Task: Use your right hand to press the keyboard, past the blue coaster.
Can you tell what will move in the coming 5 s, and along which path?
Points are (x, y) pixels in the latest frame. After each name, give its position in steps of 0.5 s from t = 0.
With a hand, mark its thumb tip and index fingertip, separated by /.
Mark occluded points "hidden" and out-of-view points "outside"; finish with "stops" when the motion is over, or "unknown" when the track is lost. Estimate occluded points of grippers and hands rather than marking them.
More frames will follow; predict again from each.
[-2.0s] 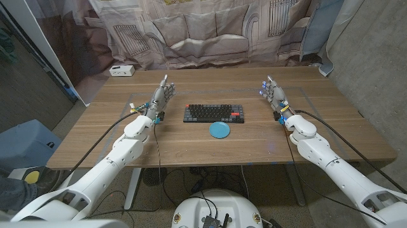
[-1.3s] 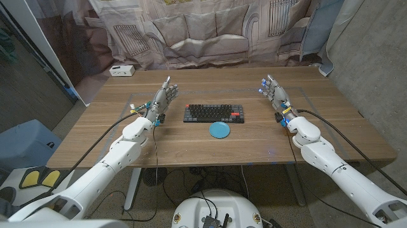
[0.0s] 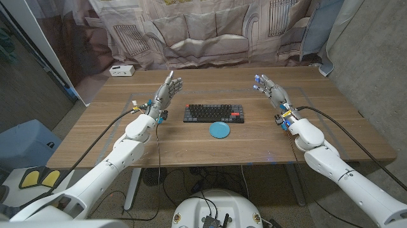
right robot hand: (262, 75)/(256, 76) (258, 78)/(254, 75) (253, 80)/(252, 75) (249, 83)/(252, 74) (247, 87)/(251, 76) (244, 90)/(249, 79) (242, 92)/(246, 82) (240, 93)/(244, 85) (238, 96)/(242, 89) (236, 99)/(240, 93) (234, 103)/(238, 98)

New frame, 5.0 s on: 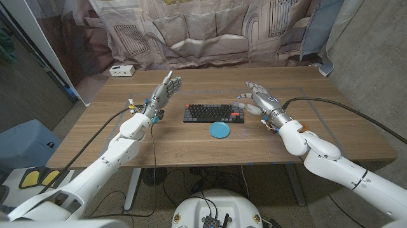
right robot hand: (234, 103)/(238, 98) (232, 106)/(236, 100) (230, 107)/(235, 102) (228, 109)/(233, 103) (227, 110)/(232, 105) (227, 112)/(233, 107) (228, 113)/(233, 110) stops

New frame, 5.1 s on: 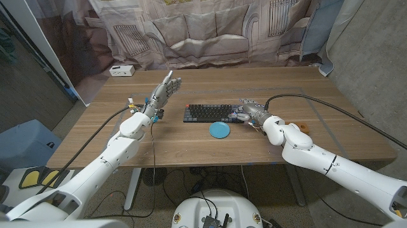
right robot hand: (228, 116)/(234, 113) (229, 115)/(235, 113) (229, 115)/(235, 113) (229, 115)/(235, 113) (230, 115)/(236, 113) (230, 114)/(237, 112) (230, 111)/(237, 108) (230, 109)/(235, 105) (231, 109)/(235, 99) (232, 108)/(237, 94) (232, 105)/(239, 90)

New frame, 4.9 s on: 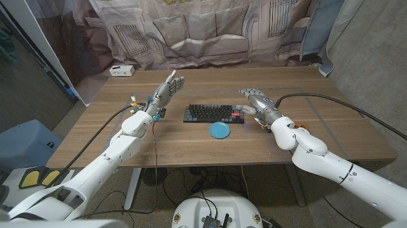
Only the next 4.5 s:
right robot hand: (232, 106)/(238, 91) (233, 101)/(241, 86) (236, 95)/(243, 82) (239, 90)/(245, 78) (243, 84)/(246, 76) (248, 80)/(250, 75) (254, 76)/(252, 73) (260, 72)/(254, 73) (269, 72)/(261, 75) (272, 75)/(265, 79)

